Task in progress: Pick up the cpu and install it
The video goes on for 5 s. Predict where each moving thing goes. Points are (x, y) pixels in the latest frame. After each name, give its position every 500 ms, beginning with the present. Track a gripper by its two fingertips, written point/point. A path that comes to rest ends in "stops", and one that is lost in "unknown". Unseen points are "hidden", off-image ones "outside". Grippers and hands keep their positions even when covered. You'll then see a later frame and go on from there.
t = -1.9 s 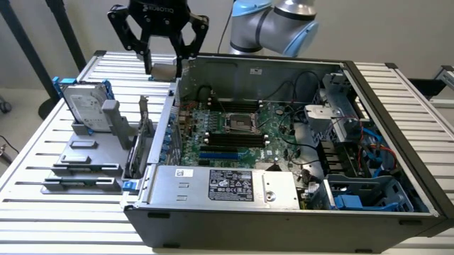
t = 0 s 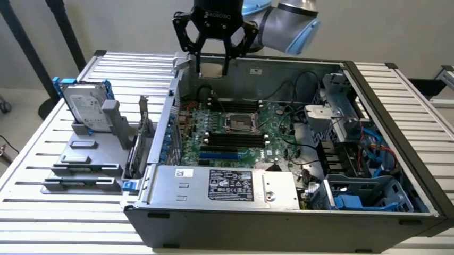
square silver CPU: (211, 70) (221, 70) (231, 72) (239, 75) (244, 78) (244, 81) (245, 84) (245, 87) (245, 89) (245, 91) (244, 93)
gripper: (222, 73)/(199, 71) (232, 73)/(210, 71) (241, 74)/(220, 72) (250, 78)/(229, 76) (254, 82)/(233, 80) (254, 85)/(234, 83) (255, 89)/(235, 87) (255, 91)/(235, 90) (254, 93)/(235, 91) stops

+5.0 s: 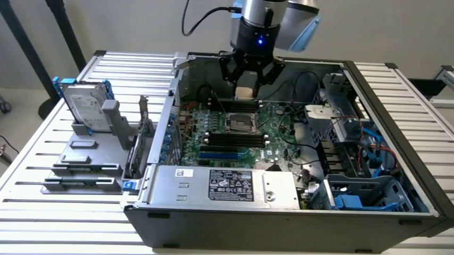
square silver CPU: (244, 93) (244, 95) (244, 96) (244, 96) (244, 96) (244, 97) (243, 98) (242, 99) (242, 100) stops
gripper: (253, 95)/(234, 94) (253, 98)/(234, 97) (253, 99)/(234, 97) (253, 99)/(234, 97) (253, 99)/(234, 97) (252, 99)/(234, 97) (252, 100)/(234, 97) (252, 102)/(234, 98) (251, 103)/(234, 98) stops

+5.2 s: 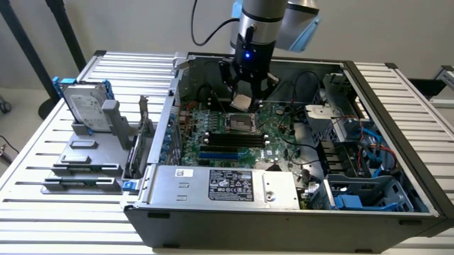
square silver CPU: (241, 103) (241, 104) (241, 105) (241, 106) (241, 108) (242, 109) (242, 110) stops
gripper: (250, 106)/(234, 100) (250, 108)/(235, 100) (250, 110)/(235, 101) (250, 112)/(236, 102) (249, 113)/(237, 103) (249, 115)/(238, 104) (249, 117)/(239, 106) (248, 118)/(240, 107) stops

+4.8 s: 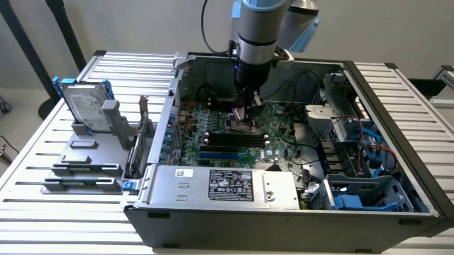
gripper: (247, 120)/(241, 108) (246, 121)/(242, 108) (246, 121)/(242, 109) (245, 122)/(242, 110) (243, 123)/(240, 111) stops

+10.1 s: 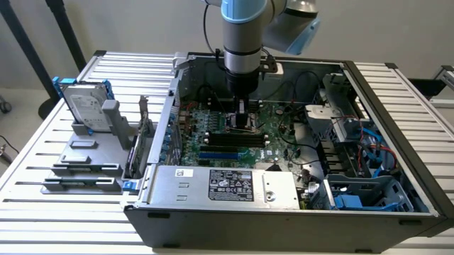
gripper: (241, 129)/(240, 116) (241, 129)/(240, 117) (241, 129)/(240, 117) (241, 129)/(240, 117) (241, 129)/(240, 117) (241, 130)/(240, 116) (241, 129)/(240, 115) (241, 127)/(241, 113) (240, 125)/(240, 111) (237, 123)/(237, 109) (232, 122)/(232, 108)

